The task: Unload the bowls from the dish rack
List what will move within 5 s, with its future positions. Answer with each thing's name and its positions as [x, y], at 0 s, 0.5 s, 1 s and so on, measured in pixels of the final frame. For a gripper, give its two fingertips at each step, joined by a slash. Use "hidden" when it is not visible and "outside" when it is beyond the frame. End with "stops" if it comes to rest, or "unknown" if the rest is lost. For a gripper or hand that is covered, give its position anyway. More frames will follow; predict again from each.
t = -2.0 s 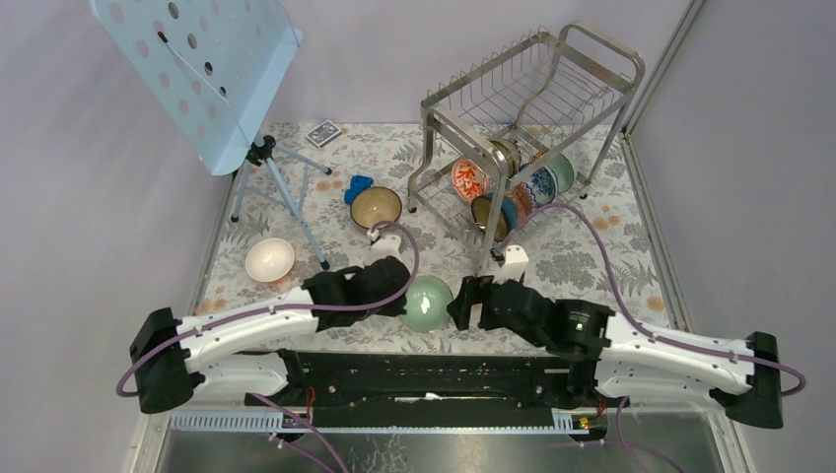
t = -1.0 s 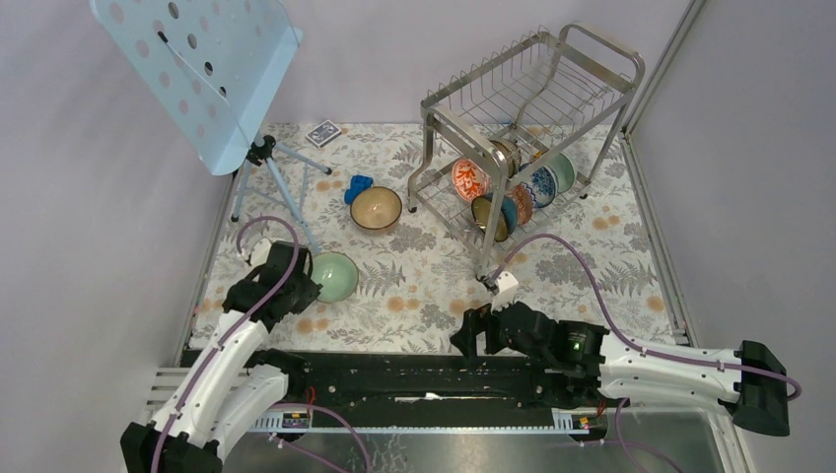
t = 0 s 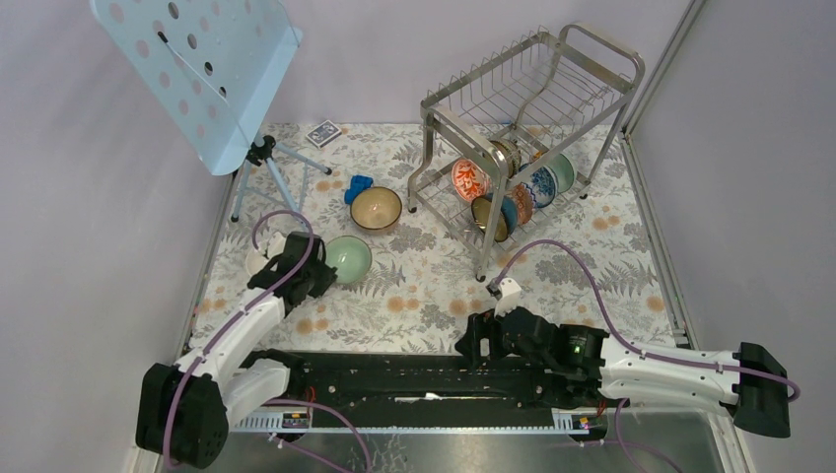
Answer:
pale green bowl: [347, 260] [332, 281] [331, 283] [332, 280] [337, 277] stops
robot's left gripper: [332, 276]/[333, 276] [317, 298]/[318, 298] [317, 305]/[319, 301] [313, 316]/[329, 290] [336, 285]/[362, 263] [339, 283]/[366, 263] [337, 290]/[363, 270] [353, 250]/[380, 235] [387, 246]/[412, 233] [429, 236]/[448, 219] [460, 224]/[473, 204]
robot's right gripper: [456, 345]/[482, 333] [462, 340]/[490, 329] [470, 331]/[499, 324] [473, 327]/[503, 321] [480, 310]/[513, 306] [487, 308]/[521, 306] [487, 308]/[521, 307] [490, 305]/[525, 305] [526, 274]/[557, 288] [534, 244]/[560, 262] [528, 255]/[552, 269]

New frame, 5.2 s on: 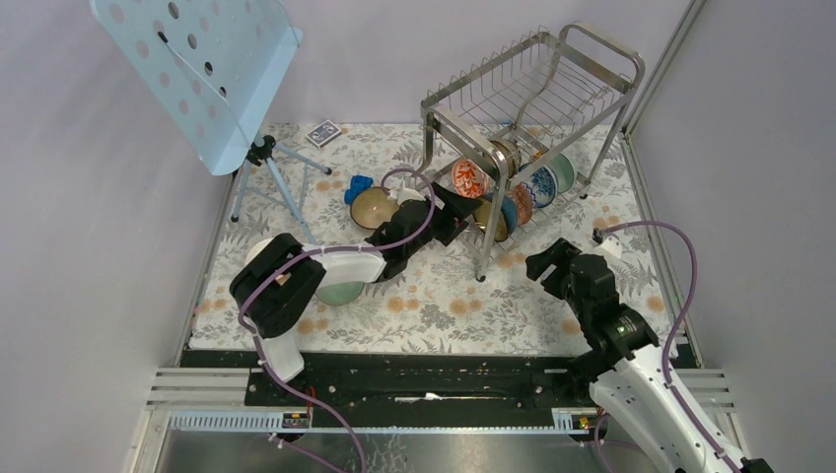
dark blue bowl with tan interior: [494, 216] [494, 216] [494, 216] [494, 216] [497, 214] [496, 212] [493, 208] [491, 205] [481, 203] [470, 201] [458, 200]
robot's left gripper: [467, 221]/[479, 201] [488, 214]/[498, 199] [497, 212]/[503, 202] [503, 205]/[505, 202] [504, 202]/[505, 201] [499, 203]/[500, 202] [494, 200]/[495, 199] [492, 196]/[493, 196] [491, 191]/[491, 191] [480, 190]/[480, 190] [460, 193]/[461, 193]

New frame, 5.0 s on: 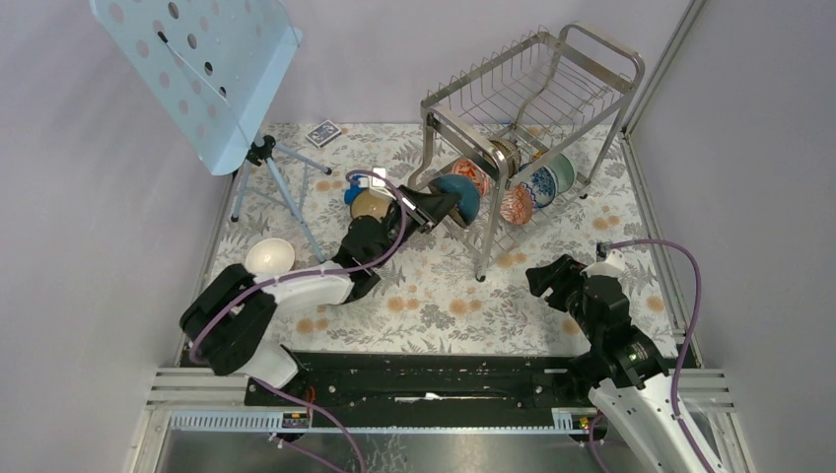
dark blue bowl with tan interior: [457, 200] [429, 230] [430, 279] [430, 302] [429, 317] [435, 330] [439, 342] [437, 345] [436, 346] [450, 343] [466, 334]
robot's left gripper: [460, 193]/[460, 193] [438, 221]/[440, 221] [442, 307]/[444, 309] [435, 324]/[435, 326] [430, 348]/[430, 351] [425, 363]/[424, 365] [426, 365]/[424, 368] [424, 368]/[423, 370] [425, 369]/[424, 372] [437, 335]/[433, 376] [425, 315]/[443, 358]
robot's right gripper: [528, 270]/[550, 279] [518, 275]/[542, 284] [499, 285]/[522, 288] [500, 292]/[525, 293] [483, 311]/[511, 307] [471, 323]/[497, 316] [454, 332]/[476, 322] [454, 337]/[470, 329] [460, 336]/[463, 334] [474, 333]/[474, 333] [489, 326]/[489, 326]

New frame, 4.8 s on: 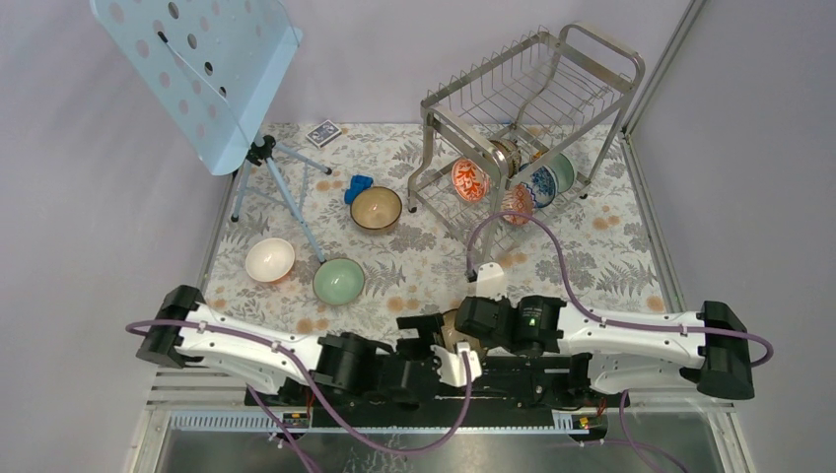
dark blue bowl with tan interior: [465, 336] [469, 329] [471, 331] [465, 328] [460, 325] [452, 322] [452, 321] [449, 321] [446, 324] [427, 293] [393, 215]
robot's left gripper: [431, 319]/[443, 363] [410, 278]/[445, 298] [428, 299]/[455, 307] [433, 316]/[448, 321] [428, 316]/[437, 319] [426, 316]/[432, 318] [421, 315]/[433, 318] [424, 316]/[427, 317] [419, 317]/[422, 318] [408, 298]/[411, 299] [362, 208]/[365, 207]
robot's right gripper: [485, 328]/[485, 328] [497, 323]/[497, 323] [496, 327]/[496, 327] [492, 324]/[492, 324] [486, 323]/[486, 323] [477, 318]/[477, 318] [477, 318]/[477, 318] [475, 319]/[475, 319] [455, 315]/[477, 315] [458, 314]/[488, 308] [461, 321]/[486, 310]

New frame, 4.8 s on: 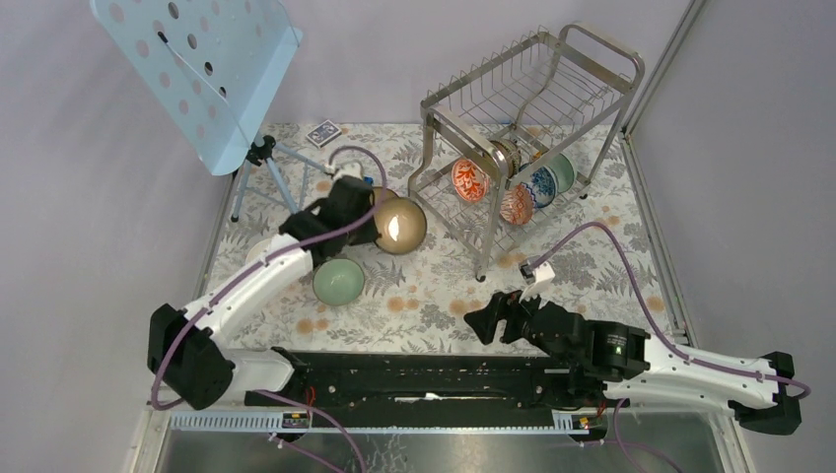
dark blue bowl with tan interior: [398, 225] [380, 194] [378, 193] [375, 194] [374, 199] [376, 203] stops
robot's left gripper: [373, 230]/[376, 229] [359, 204]/[361, 203] [354, 204]/[356, 203] [358, 211]/[359, 209] [356, 215]/[358, 213] [358, 219]/[360, 217] [357, 219]/[364, 212] [354, 217]/[363, 208] [347, 216]/[357, 207] [348, 213]/[352, 209] [351, 211]/[351, 211]
robot's right gripper: [465, 315]/[491, 306] [458, 335]/[482, 324] [457, 337]/[480, 327] stops

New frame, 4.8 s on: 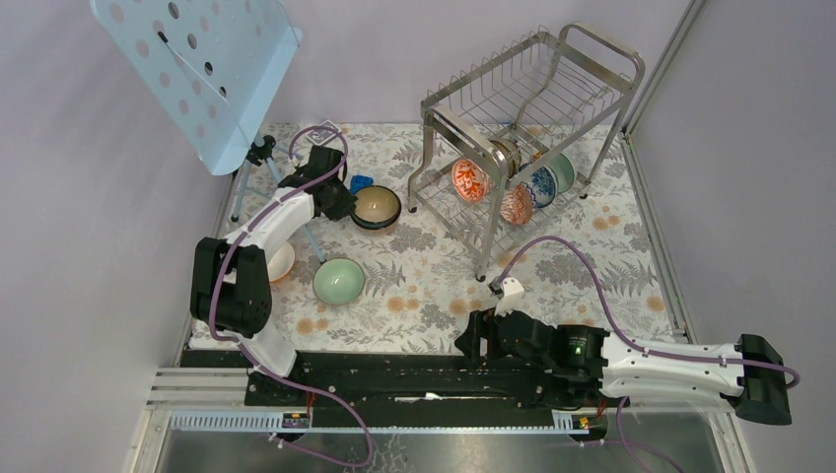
robot's left gripper: [351, 210]/[351, 210] [352, 214]/[352, 214] [351, 213]/[351, 213] [351, 213]/[352, 212] [343, 214]/[358, 203] [341, 213]/[368, 198] [371, 236]/[408, 242] [384, 242]/[420, 249] [391, 244]/[425, 250] [389, 258]/[423, 261] [388, 259]/[422, 262]
robot's right gripper: [456, 341]/[480, 332] [456, 342]/[480, 333] [456, 343]/[481, 334] [455, 342]/[480, 333] [455, 342]/[480, 333] [462, 327]/[489, 316] [489, 294]/[522, 285] [532, 261]/[571, 261] [564, 228]/[596, 244] [534, 210]/[558, 219] [529, 200]/[551, 202]

